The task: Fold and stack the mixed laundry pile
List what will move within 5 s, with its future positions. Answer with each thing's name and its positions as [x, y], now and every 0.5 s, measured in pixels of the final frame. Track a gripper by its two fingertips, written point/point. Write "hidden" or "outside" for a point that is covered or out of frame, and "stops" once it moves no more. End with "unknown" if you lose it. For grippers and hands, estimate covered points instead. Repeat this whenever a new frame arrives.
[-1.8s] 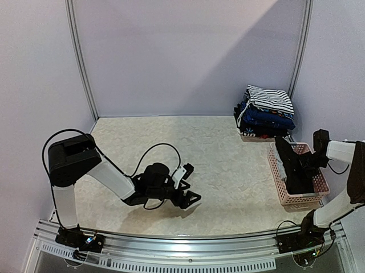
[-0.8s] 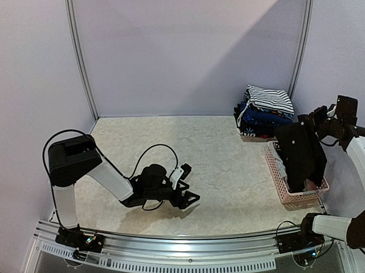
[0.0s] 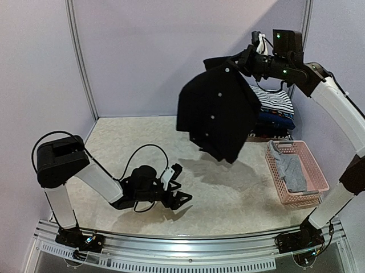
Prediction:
black button-up shirt: [219, 110] [200, 105] [190, 106] [189, 106] [196, 103] [195, 102] [194, 110] [207, 137] [204, 145] [200, 161] [200, 164]
robot's left gripper: [181, 186]/[191, 197] [159, 180]/[172, 191] [154, 163]/[169, 176] [167, 140]/[181, 145] [180, 139]/[189, 141] [189, 143]/[194, 143] [186, 143]/[186, 143] [139, 104]/[139, 104] [134, 79]/[134, 79] [160, 140]/[169, 145] [203, 168]/[214, 181]
robot's right gripper: [228, 61]/[228, 61] [195, 47]/[195, 47] [189, 55]/[189, 55] [188, 55]/[188, 55] [193, 50]/[194, 50] [194, 51]/[194, 51] [195, 60]/[195, 60] [210, 90]/[210, 90] [199, 99]/[207, 99] [225, 126]/[242, 125] [230, 153]/[248, 153]

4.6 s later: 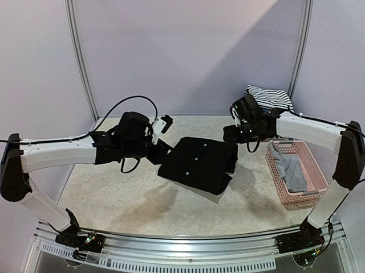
black button-up shirt: [200, 164] [200, 164] [200, 164] [200, 162] [180, 181] [167, 195] [167, 195] [167, 195] [167, 193] [178, 182] [179, 182]
robot's left gripper: [166, 146]/[175, 152] [211, 170]/[222, 185] [214, 172]/[222, 182] [209, 145]/[209, 145] [149, 148]/[157, 150] [145, 146]/[159, 151] [148, 176]/[162, 184] [159, 179]/[169, 184] [159, 179]/[159, 179] [134, 168]/[134, 168] [106, 164]/[115, 166]
robot's right gripper: [224, 139]/[241, 136] [233, 155]/[251, 156] [238, 156]/[255, 159] [241, 152]/[258, 156] [237, 146]/[254, 149] [202, 172]/[217, 166] [162, 205]/[176, 190] [160, 203]/[175, 190] [190, 185]/[191, 184] [227, 162]/[228, 162] [227, 163]/[236, 162]

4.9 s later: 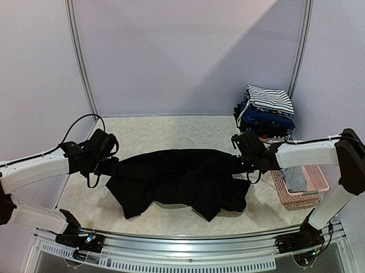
black button-up shirt: [179, 181] [179, 182] [179, 182] [177, 180] [175, 176] [172, 172] [174, 175] [175, 176] stops
robot's left gripper: [111, 166]/[114, 166] [120, 159]/[134, 165] [166, 157]/[176, 168] [170, 166]/[175, 173] [170, 152]/[170, 152] [146, 119]/[146, 119] [126, 132]/[126, 132] [124, 133]/[124, 133] [125, 134]/[125, 134] [126, 135]/[126, 135] [126, 136]/[126, 136]
robot's right gripper: [230, 165]/[234, 165] [224, 152]/[242, 150] [232, 151]/[251, 149] [233, 152]/[253, 151] [226, 155]/[242, 153] [209, 170]/[222, 166] [209, 158]/[224, 156] [228, 165]/[242, 165] [235, 167]/[247, 165] [235, 172]/[246, 167] [231, 176]/[244, 169]

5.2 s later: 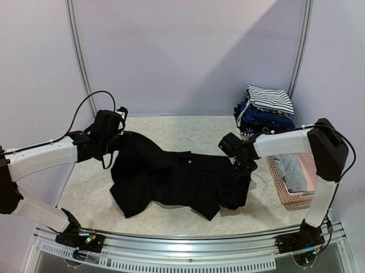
black button-up shirt: [176, 177] [176, 177] [176, 177] [175, 174] [171, 168] [166, 149] [153, 127] [163, 137] [180, 164] [175, 168] [176, 165]
robot's left gripper: [126, 137]/[126, 137] [127, 137]/[127, 137] [128, 137]/[128, 137] [127, 136]/[127, 136] [114, 111]/[114, 111] [97, 71]/[97, 71] [52, 30]/[52, 30] outside [132, 96]/[132, 96] [134, 99]/[134, 99] [138, 89]/[138, 89]
robot's right gripper: [234, 177]/[247, 169] [232, 168]/[245, 160] [231, 163]/[237, 159] [235, 161]/[235, 160] [236, 136]/[236, 136] [238, 108]/[238, 107] [245, 74]/[245, 74] [268, 65]/[268, 65] [229, 140]/[230, 140] [226, 142]/[226, 142] [224, 121]/[224, 121]

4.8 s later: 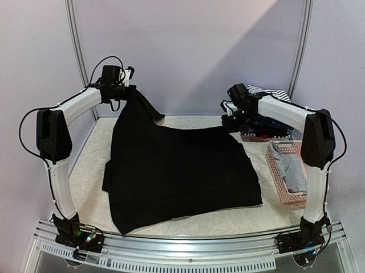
black button-up shirt: [175, 165] [179, 165] [180, 166] [180, 167] [180, 167] [180, 167] [180, 167] [180, 167] [180, 165] [180, 162] [180, 159]
robot's left gripper: [136, 93]/[136, 93] [129, 100]/[145, 99] [117, 103]/[135, 102] [128, 145]/[147, 151] [135, 180]/[153, 193] [131, 198]/[148, 211] [130, 181]/[147, 191] [135, 190]/[152, 203] [141, 209]/[151, 220] [148, 200]/[148, 200] [149, 159]/[149, 159]
robot's right gripper: [224, 132]/[225, 132] [224, 128]/[233, 129] [218, 129]/[233, 130] [204, 156]/[219, 149] [205, 179]/[220, 168] [204, 182]/[220, 170] [209, 169]/[229, 161] [207, 169]/[226, 160] [205, 175]/[223, 166] [209, 173]/[227, 165] [211, 166]/[228, 158]

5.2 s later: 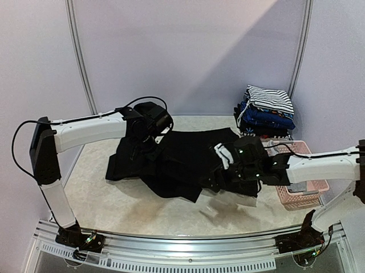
black button-up shirt: [181, 158] [181, 158] [181, 159] [180, 161] [179, 166] [177, 170] [178, 168] [178, 165] stops
robot's left gripper: [152, 154]/[152, 154] [150, 162]/[150, 162] [150, 163]/[150, 163] [147, 165]/[147, 166] [141, 170]/[152, 179] [134, 157]/[148, 169] [146, 147]/[159, 167] [143, 125]/[161, 149] [170, 127]/[171, 129] [160, 120]/[160, 120] [155, 125]/[155, 125]
robot's right gripper: [198, 182]/[210, 172] [181, 206]/[190, 194] [187, 198]/[191, 193] [187, 207]/[187, 207] [179, 208]/[179, 208] [175, 153]/[175, 153] [182, 107]/[182, 107] [184, 111]/[184, 111] [186, 118]/[186, 117] [209, 142]/[228, 137] [223, 186]/[240, 173]

